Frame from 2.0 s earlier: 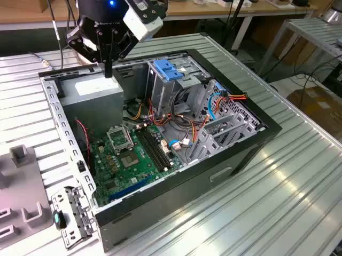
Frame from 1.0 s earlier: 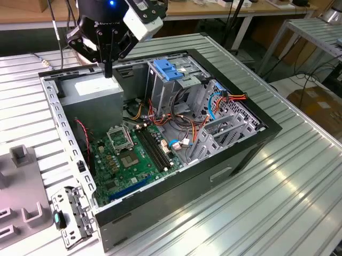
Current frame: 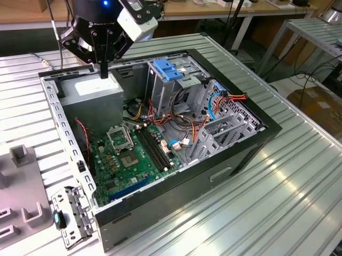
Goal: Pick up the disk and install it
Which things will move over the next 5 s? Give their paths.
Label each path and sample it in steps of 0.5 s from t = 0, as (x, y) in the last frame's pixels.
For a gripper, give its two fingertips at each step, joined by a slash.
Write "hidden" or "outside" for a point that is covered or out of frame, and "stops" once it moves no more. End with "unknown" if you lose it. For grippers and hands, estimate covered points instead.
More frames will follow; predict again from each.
gripper: (104, 76)/(104, 76) (102, 77)/(102, 77) (101, 77)/(101, 77) (100, 77)/(100, 77) (98, 78)/(98, 78) (97, 78)/(96, 78) (95, 78)/(95, 78) (93, 79)/(92, 79) (91, 79)/(90, 79) (89, 80)/(89, 80) (85, 80)/(84, 81)

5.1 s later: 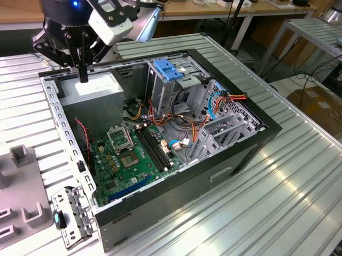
gripper: (85, 80)/(84, 81) (84, 81)/(84, 81) (86, 83)/(85, 83) (85, 83)/(85, 83) (81, 84)/(80, 84) (76, 85)/(75, 85) (71, 86)/(71, 86) (65, 87)/(65, 87) (59, 88)/(59, 89) (55, 89)/(55, 89) (51, 90)/(50, 90)

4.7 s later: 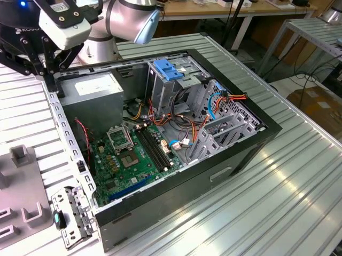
gripper: (53, 90)/(53, 90) (49, 91)/(49, 91) (46, 91)/(45, 91) (40, 93)/(40, 93) (38, 93)/(37, 93) (35, 94)/(34, 94) (17, 99)/(16, 99) (15, 99)/(14, 99) (13, 100)/(13, 100) (8, 99)/(8, 99) outside

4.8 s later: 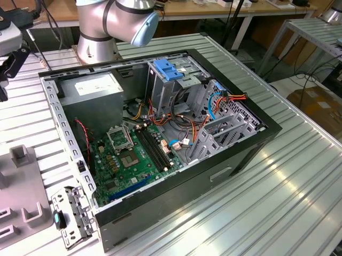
gripper: (1, 99)/(1, 100) outside outside outside outside outside outside outside outside outside outside

